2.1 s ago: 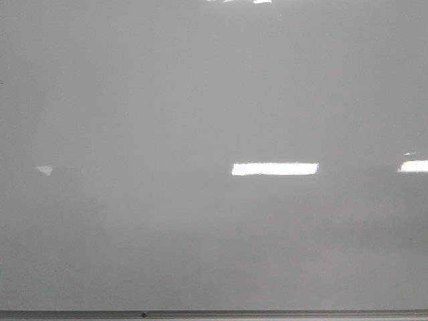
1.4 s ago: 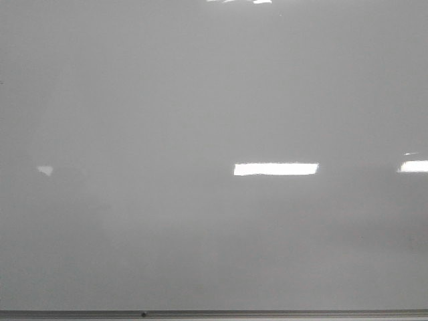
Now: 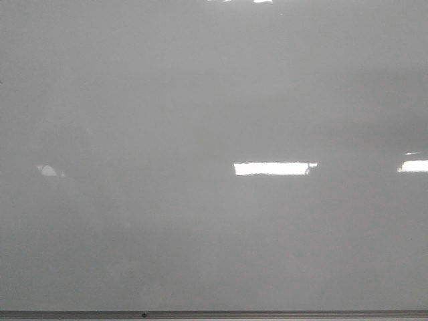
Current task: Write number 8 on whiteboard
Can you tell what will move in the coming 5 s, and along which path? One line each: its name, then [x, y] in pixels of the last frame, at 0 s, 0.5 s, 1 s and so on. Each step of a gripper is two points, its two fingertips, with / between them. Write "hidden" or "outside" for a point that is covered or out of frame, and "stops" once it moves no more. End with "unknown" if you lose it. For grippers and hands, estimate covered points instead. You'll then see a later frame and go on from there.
black whiteboard marker with taped red piece: hidden hidden hidden hidden hidden hidden [25, 66] [125, 57] [132, 54] [141, 54] [162, 54]
robot's left gripper: outside outside outside outside outside outside [36, 99]/[38, 102] [124, 72]/[119, 77] [129, 72]/[124, 77] [129, 72]/[124, 77] [119, 44]/[111, 55]
robot's right gripper: outside outside outside outside outside outside outside outside outside/[190, 21] [150, 40]/[162, 46] [187, 45]/[197, 50]

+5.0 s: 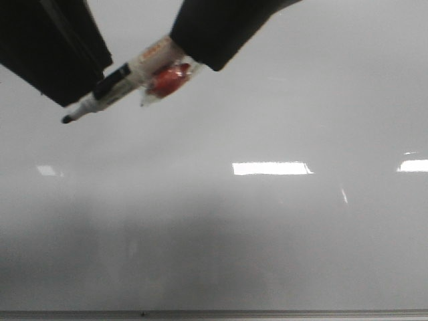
black whiteboard marker with taped red piece: [163, 54] [200, 65] [227, 82] [214, 123] [200, 164] [193, 180] [210, 108] [177, 59] [112, 24] [52, 9] [30, 8]
robot's left gripper: [118, 43]/[110, 55] outside outside outside outside outside outside outside outside outside/[50, 2] outside/[47, 4]
robot's right gripper: [189, 45]/[199, 49] [248, 58]/[260, 58] [228, 80]/[239, 80] [229, 151]/[240, 149] [229, 221]/[240, 216] [197, 175]/[209, 172] [236, 91]/[248, 90] [182, 57]/[194, 56] [123, 8]/[131, 1] [31, 2]/outside outside

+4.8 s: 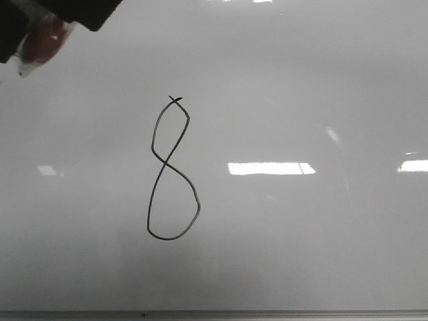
robot's left gripper: outside/[46, 8] outside/[48, 3] outside outside outside outside/[4, 108] outside/[10, 114] outside/[19, 114] outside outside outside

